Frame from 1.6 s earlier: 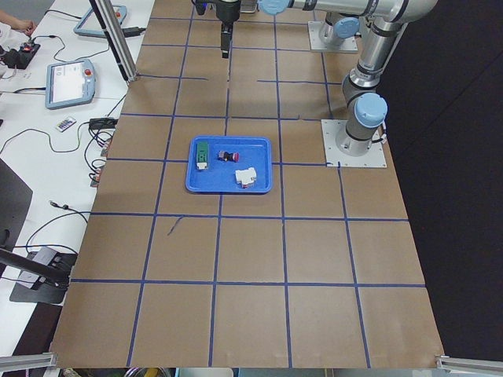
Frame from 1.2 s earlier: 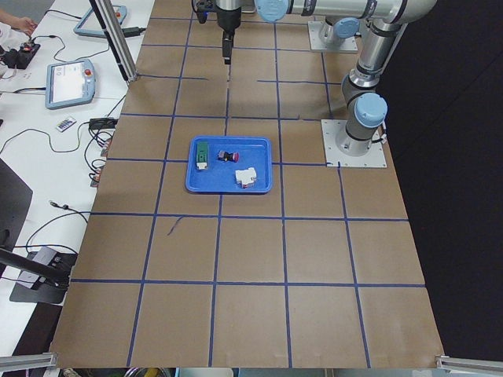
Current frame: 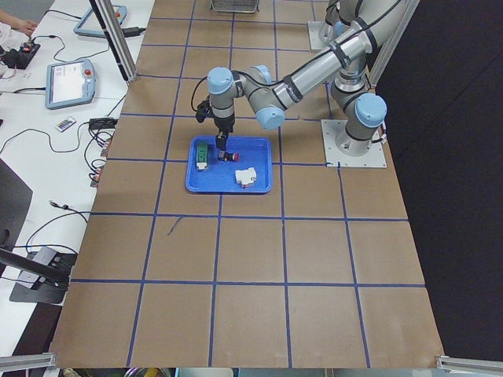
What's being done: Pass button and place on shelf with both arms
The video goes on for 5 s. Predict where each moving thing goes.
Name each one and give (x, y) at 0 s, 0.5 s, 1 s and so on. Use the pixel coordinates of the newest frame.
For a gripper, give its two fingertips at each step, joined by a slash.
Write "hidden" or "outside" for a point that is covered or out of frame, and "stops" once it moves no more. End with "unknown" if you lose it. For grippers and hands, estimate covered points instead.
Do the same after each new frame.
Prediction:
red and black push button: (228, 156) (228, 156) (228, 156) (227, 155) (226, 153) (230, 118) (236, 79) (241, 54) (247, 31) (251, 12) (249, 9)
black two-finger gripper: (221, 151)/(221, 144) (227, 159)/(228, 152) (230, 163)/(232, 155) (231, 163)/(233, 155) (230, 158)/(231, 153) (235, 125)/(236, 119) (240, 88)/(241, 83) (245, 59)/(247, 55) (250, 30)/(254, 28) (253, 7)/(258, 7) (251, 5)/(256, 5)

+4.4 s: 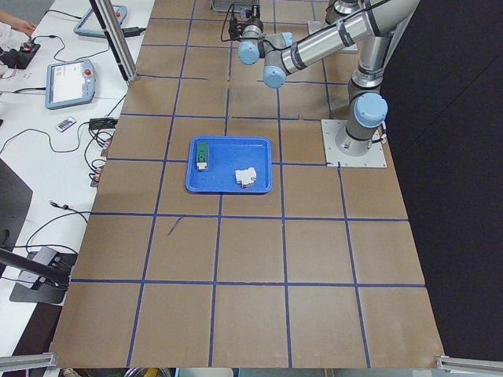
black two-finger gripper: (254, 8)/(259, 8) (251, 6)/(256, 6) (250, 5)/(254, 5) (249, 4)/(254, 4) (249, 4)/(254, 4) (245, 4)/(250, 3) (240, 5)/(242, 2) (234, 6)/(234, 0) (234, 32)/(234, 26) (235, 60)/(235, 55) (236, 66)/(236, 61)

